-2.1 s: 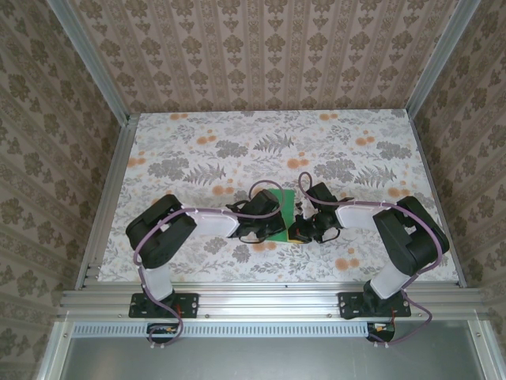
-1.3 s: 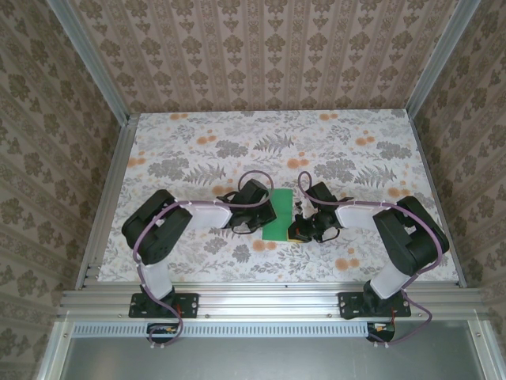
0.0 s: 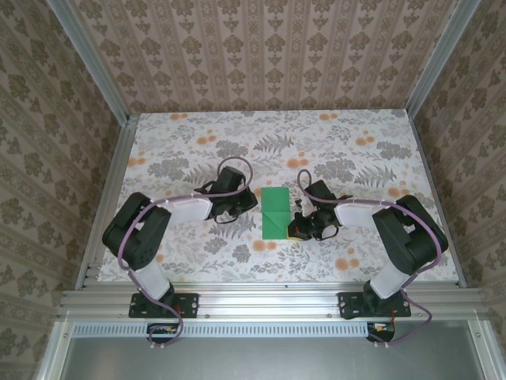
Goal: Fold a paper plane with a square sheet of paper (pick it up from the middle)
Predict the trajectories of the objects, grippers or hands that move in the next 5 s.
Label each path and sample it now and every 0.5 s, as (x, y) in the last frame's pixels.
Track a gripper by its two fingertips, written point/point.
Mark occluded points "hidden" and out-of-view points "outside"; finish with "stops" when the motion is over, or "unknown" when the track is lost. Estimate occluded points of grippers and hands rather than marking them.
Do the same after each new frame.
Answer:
green folded paper: (276, 213) (277, 214) (278, 214) (279, 215) (279, 215) (279, 215) (278, 214) (297, 198) (315, 187) (300, 207) (282, 215)
robot's left gripper: (253, 203)/(254, 202) (270, 215)/(271, 215) (271, 214)/(272, 214) (271, 215)/(272, 215) (272, 215)/(273, 215) (272, 216)/(273, 215) (272, 216)/(273, 216) (271, 214)/(275, 212) (239, 197)/(249, 193) (211, 202)/(222, 196) (203, 210)/(216, 203)
robot's right gripper: (288, 237)/(288, 237) (289, 236)/(289, 237) (278, 229)/(279, 229) (283, 238)/(285, 238) (291, 234)/(298, 237) (288, 223)/(296, 226) (284, 221)/(290, 224) (286, 220)/(287, 220) (324, 191)/(324, 191) (299, 208)/(300, 207) (261, 224)/(271, 220)

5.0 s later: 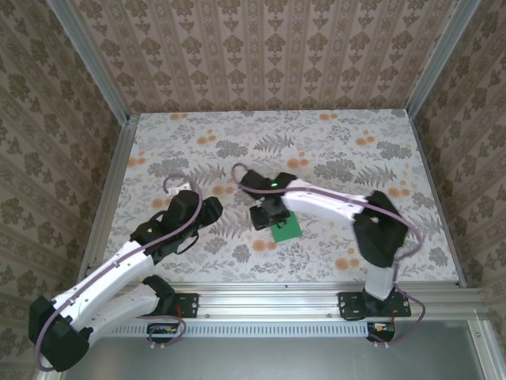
robot's left gripper: (202, 210)/(216, 203) (248, 215)/(260, 213) (259, 209)/(271, 205) (261, 209)/(273, 205) (263, 209)/(274, 205) (265, 208)/(275, 205) (262, 211)/(273, 209) (274, 225)/(286, 234) (275, 233)/(287, 246) (274, 229)/(282, 239) (278, 233)/(278, 233)
robot's right gripper: (260, 224)/(271, 220) (296, 206)/(304, 209) (289, 209)/(297, 211) (291, 217)/(297, 219) (289, 225)/(296, 228) (286, 219)/(292, 222) (290, 223)/(290, 223) (289, 220)/(289, 221) stops

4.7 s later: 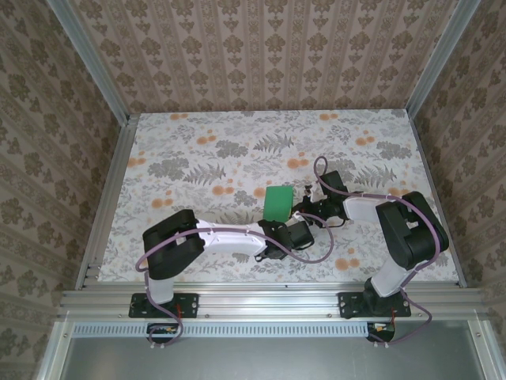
green folded paper: (277, 211) (282, 209) (286, 208) (289, 210) stops
robot's left gripper: (275, 231)/(280, 236) (277, 230)/(277, 230) (277, 228)/(277, 229) (285, 231)/(285, 231) (290, 233)/(291, 233) (287, 229)/(287, 229) (283, 224)/(283, 224) stops
robot's right gripper: (288, 219)/(288, 219) (287, 220)/(290, 222) (293, 210)/(301, 215) (297, 200)/(299, 200) (293, 204)/(294, 204) (292, 208)/(294, 208) (292, 208)/(294, 209) (292, 208)/(294, 209) (292, 208)/(294, 209) (292, 202)/(295, 202) (293, 197)/(295, 198)

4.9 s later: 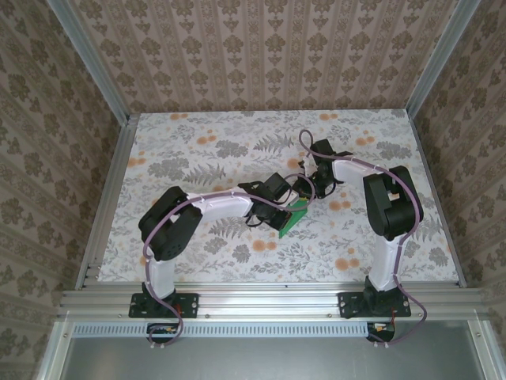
robot's right gripper: (293, 197)/(295, 198) (295, 202)/(297, 202) (295, 202)/(296, 202) (295, 202)/(297, 202) (295, 202)/(296, 202) (295, 202)/(297, 202) (305, 197)/(306, 198) (297, 212)/(297, 212) (296, 215)/(297, 215) (297, 214)/(298, 215) (301, 214)/(302, 214)

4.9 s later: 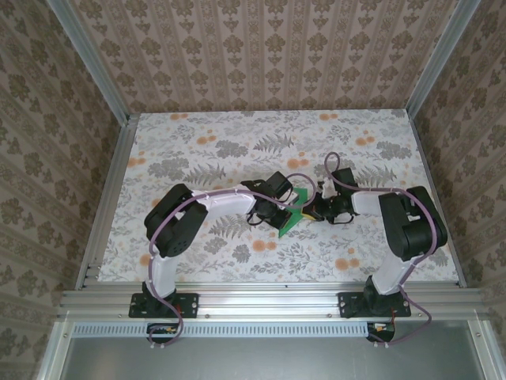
robot's right gripper: (301, 213)/(302, 213) (304, 211)/(305, 212) (305, 212)/(305, 212) (295, 216)/(296, 217) (295, 218)/(296, 218) (290, 222)/(291, 223) (290, 224)/(291, 224) (287, 225)/(287, 226) (288, 227)/(288, 227) (284, 228)/(284, 228) (284, 228)/(284, 228)

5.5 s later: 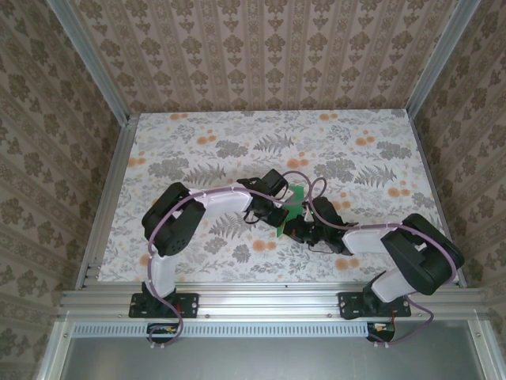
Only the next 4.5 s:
robot's left gripper: (279, 222)/(279, 222) (278, 221)/(279, 221) (278, 221)/(278, 221) (278, 221)/(278, 221) (267, 215)/(276, 219) (259, 202)/(262, 202) (272, 211)/(273, 211) (275, 211)/(275, 211) (273, 215)/(273, 215) (272, 215)/(273, 215)
robot's right gripper: (282, 231)/(282, 231) (280, 232)/(280, 232) (278, 233)/(278, 233) (281, 233)/(281, 233) (299, 216)/(300, 217) (281, 210)/(282, 211) (279, 212)/(280, 212) (280, 211)/(281, 212) (280, 209)/(281, 210) (288, 211)/(289, 212)

